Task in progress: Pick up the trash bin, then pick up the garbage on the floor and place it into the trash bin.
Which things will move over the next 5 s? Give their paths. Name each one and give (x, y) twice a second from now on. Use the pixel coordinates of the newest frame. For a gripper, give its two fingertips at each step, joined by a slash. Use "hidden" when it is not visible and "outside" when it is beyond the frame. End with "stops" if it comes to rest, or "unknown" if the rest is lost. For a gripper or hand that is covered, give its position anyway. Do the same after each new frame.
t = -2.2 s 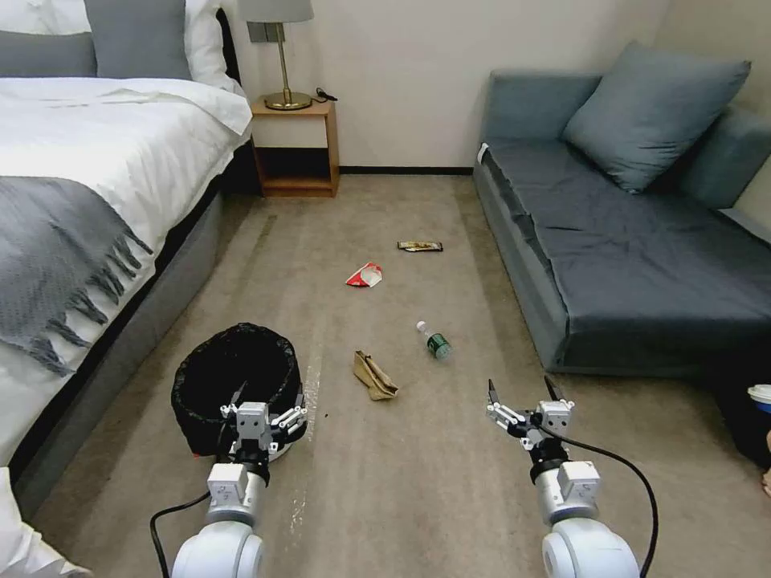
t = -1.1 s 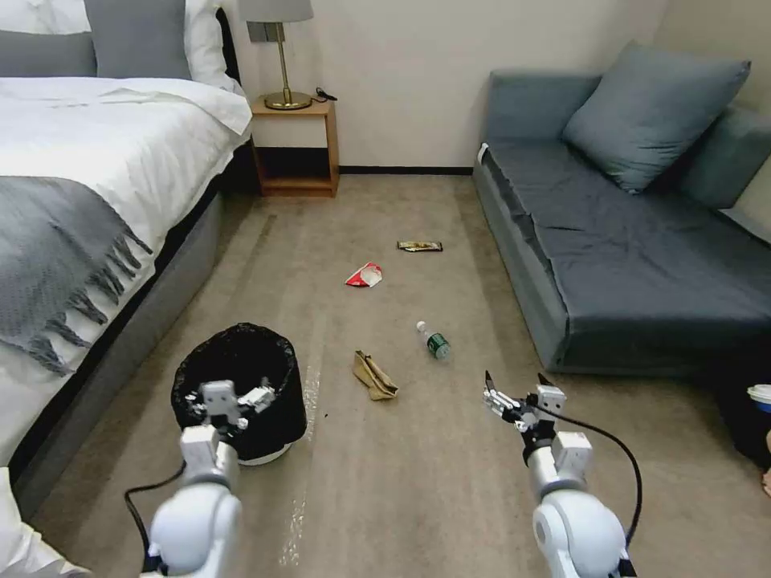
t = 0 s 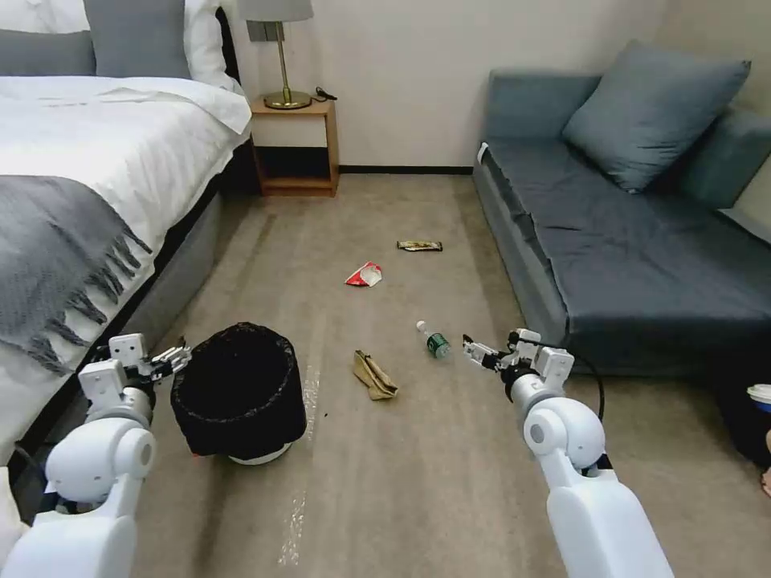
trash bin with black liner: (239, 393) (239, 393) (239, 393) (239, 393) (239, 393) (239, 393) (237, 394) (211, 397) (196, 396) stops
robot's left gripper: (123, 353)/(181, 340) (91, 364)/(150, 345) (115, 385)/(166, 365) (143, 396)/(190, 376) (157, 395)/(202, 376) (185, 387)/(210, 378) (182, 391)/(183, 391) (162, 386)/(163, 386) (110, 380)/(111, 379) (91, 366)/(91, 366) (103, 357)/(104, 357)
robot's right gripper: (509, 344)/(466, 335) (510, 337)/(467, 328) (499, 315)/(456, 310) (500, 316)/(457, 312) (496, 318)/(453, 315) (492, 318)/(449, 316) (488, 320)/(446, 319) (481, 324)/(440, 323) (477, 332)/(437, 328) stops

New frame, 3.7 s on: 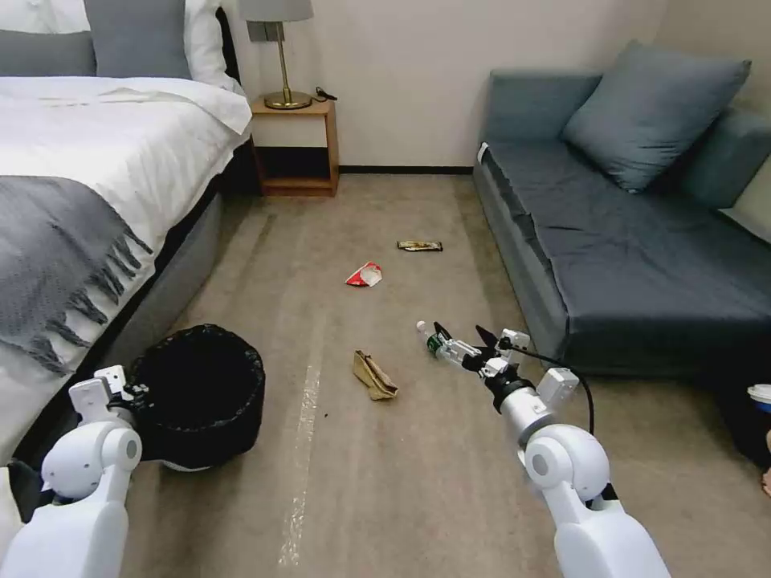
trash bin with black liner: (196, 397) (196, 395) (196, 392) (196, 389) (196, 386) (196, 383) (196, 379) (195, 381) stops
crumpled brown paper bag: (375, 377) (375, 382) (375, 388) (375, 394) (375, 399) (375, 405) (376, 423) (376, 446) (375, 469) (374, 492) (373, 515)
plastic bottle with green label: (435, 342) (436, 347) (436, 351) (437, 356) (438, 360) (438, 365) (442, 380) (445, 397) (447, 415) (450, 433) (452, 452)
red and white paper wrapper: (365, 276) (365, 279) (365, 282) (365, 285) (365, 288) (365, 291) (366, 300) (366, 312) (365, 323) (364, 334) (363, 344)
robot's left gripper: (138, 385)/(139, 384) (97, 374)/(97, 374) (94, 364)/(94, 364) (114, 352)/(114, 352) (132, 351)/(133, 351) (137, 354)/(137, 354) (138, 348)/(138, 348) (135, 349)/(135, 349) (134, 354)/(134, 354) stops
robot's right gripper: (478, 328)/(438, 324) (476, 334)/(436, 330) (473, 338)/(434, 333) (480, 337)/(441, 332) (483, 337)/(444, 332) (485, 341)/(446, 336) (485, 341)/(445, 336) (485, 345)/(445, 340) (482, 349)/(442, 345) (481, 354)/(441, 350) (471, 360)/(431, 358)

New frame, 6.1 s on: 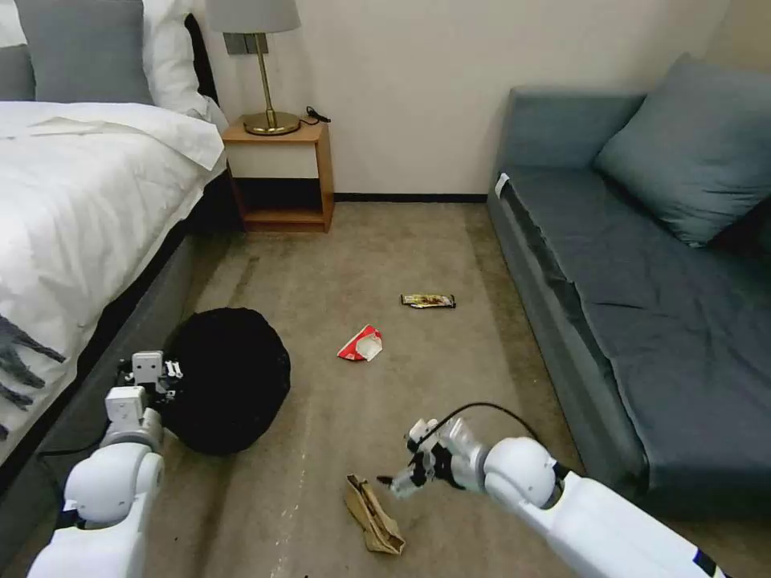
trash bin with black liner: (224, 380) (222, 387) (227, 383) (225, 387) (225, 386) (226, 385) (236, 388) (245, 391) (251, 392) stops
crumpled brown paper bag: (373, 515) (373, 515) (373, 515) (375, 518) (374, 509) (364, 487) (329, 431) (295, 374) (263, 364) (252, 399) (246, 413)
robot's left gripper: (168, 348)/(168, 348) (169, 352)/(169, 352) (174, 347)/(174, 347) (174, 350)/(175, 350) (173, 349)/(173, 349) (172, 348)/(172, 348) (182, 353)/(183, 353) (196, 356)/(196, 356) (202, 355)/(202, 355) stops
robot's right gripper: (406, 436)/(379, 474) (399, 470)/(376, 515) (400, 487)/(380, 532) (397, 504)/(382, 540) (390, 513)/(385, 524) (383, 494)/(383, 494) (341, 408)/(341, 408) (316, 361)/(316, 362) (278, 369)/(278, 370) (272, 382)/(263, 389) (302, 380)/(272, 406)

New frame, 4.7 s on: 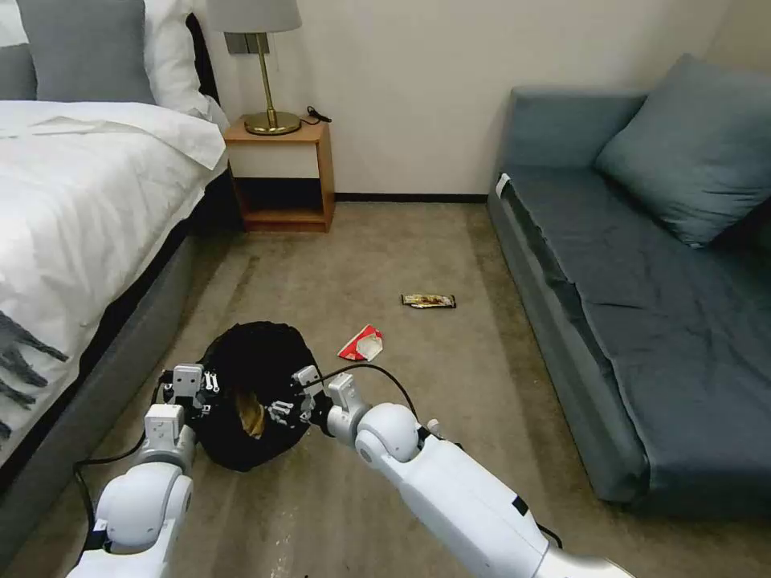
crumpled brown paper bag: (249, 413) (244, 413) (242, 414) (248, 413) (257, 411) (263, 411) (260, 413) (262, 416) (265, 419) (262, 419) (252, 422)
plastic bottle with green label: (452, 452) hidden hidden hidden (452, 452) (452, 452) (445, 446) (402, 418) (324, 388) (283, 384) (267, 413)
robot's left gripper: (209, 357)/(209, 357) (206, 358)/(206, 358) (200, 358)/(200, 358) (203, 359)/(203, 359) (215, 359)/(215, 359) (219, 358)/(219, 358) (220, 360)/(220, 360) (220, 362)/(221, 362) (224, 363)/(224, 363) (217, 366)/(218, 366) (207, 367)/(208, 367)
robot's right gripper: (279, 385)/(260, 399) (323, 370)/(288, 400) (399, 394)/(366, 421) (436, 418)/(405, 443) (458, 425)/(426, 447) (460, 437)/(437, 453) (452, 441)/(441, 448) (405, 410)/(394, 419) (324, 378)/(311, 388) (286, 369)/(271, 381) (301, 377)/(265, 404)

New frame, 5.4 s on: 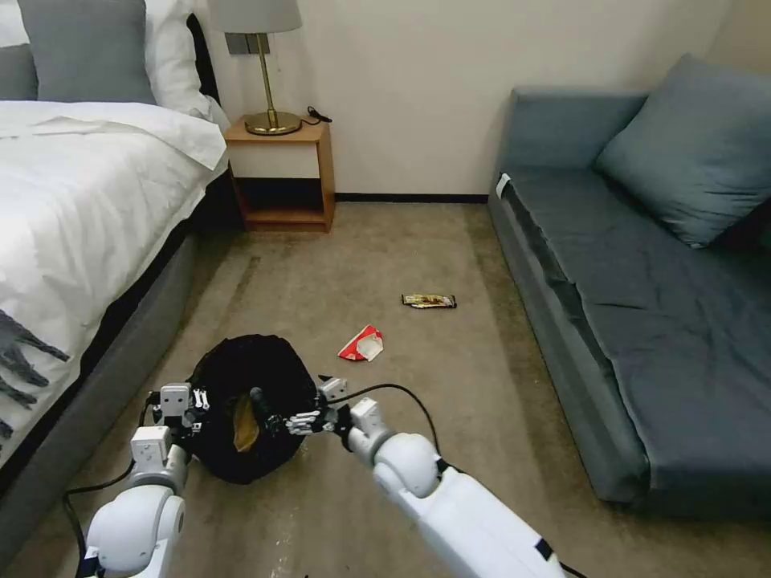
trash bin with black liner: (251, 408) (234, 412) (226, 415) (227, 411) (234, 409) stops
crumpled brown paper bag: (246, 424) (228, 428) (221, 431) (219, 428) (226, 425) stops
plastic bottle with green label: (265, 413) (249, 416) (243, 418) (241, 415) (248, 413) stops
red and white paper wrapper: (363, 344) (363, 344) (363, 345) (362, 348) (362, 356) (361, 368) (360, 380) (359, 395) (359, 416) (358, 440) (358, 468)
robot's left gripper: (199, 374)/(199, 374) (181, 378)/(182, 378) (172, 382)/(172, 382) (171, 377)/(172, 377) (180, 374)/(180, 374) (182, 377)/(182, 377) (184, 378)/(185, 378) stops
robot's right gripper: (319, 377)/(279, 406) (385, 350)/(347, 368) (433, 351)/(397, 360) (435, 349)/(400, 358) (438, 351)/(403, 359) (436, 352)/(401, 361) (435, 355)/(401, 364) (435, 358)/(400, 367) (434, 362)/(399, 372) stops

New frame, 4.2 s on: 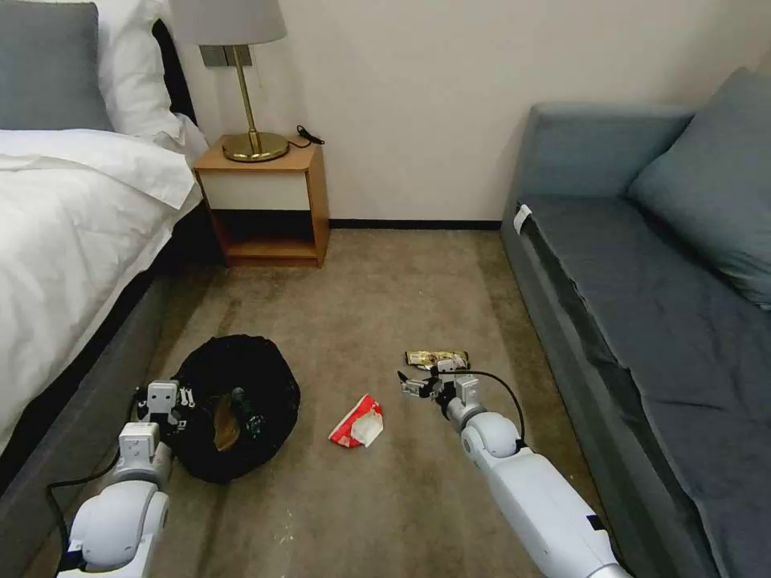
trash bin with black liner: (234, 408) (236, 409) (238, 409) (240, 409) (240, 404) (246, 401) (246, 399) (248, 399) (255, 401) (259, 404) (254, 408)
crumpled brown paper bag: (225, 423) (227, 423) (230, 424) (231, 424) (232, 419) (237, 416) (237, 414) (239, 413) (245, 416) (248, 419) (243, 422)
plastic bottle with green label: (247, 414) (249, 415) (251, 415) (253, 415) (254, 410) (259, 406) (259, 403) (261, 402) (267, 405) stops
red and white paper wrapper: (359, 424) (358, 451) (357, 479) (357, 503) (357, 506) (357, 506) (357, 506) (356, 505) (355, 504) (354, 498) (355, 469)
robot's left gripper: (184, 372)/(184, 372) (188, 373)/(188, 373) (189, 374)/(189, 374) (190, 374)/(190, 374) (187, 370)/(188, 370) (199, 362)/(199, 362) (192, 361)/(192, 361) (198, 361)/(198, 361) (209, 365)/(209, 365) stops
robot's right gripper: (434, 362)/(399, 372) (435, 363)/(400, 373) (435, 368)/(401, 378) (424, 372)/(389, 386) (373, 389)/(345, 418) (352, 465)/(329, 507) (352, 473)/(334, 519) (373, 476)/(361, 525) (373, 479)/(362, 518) (371, 495)/(367, 508) (373, 498)/(372, 498)

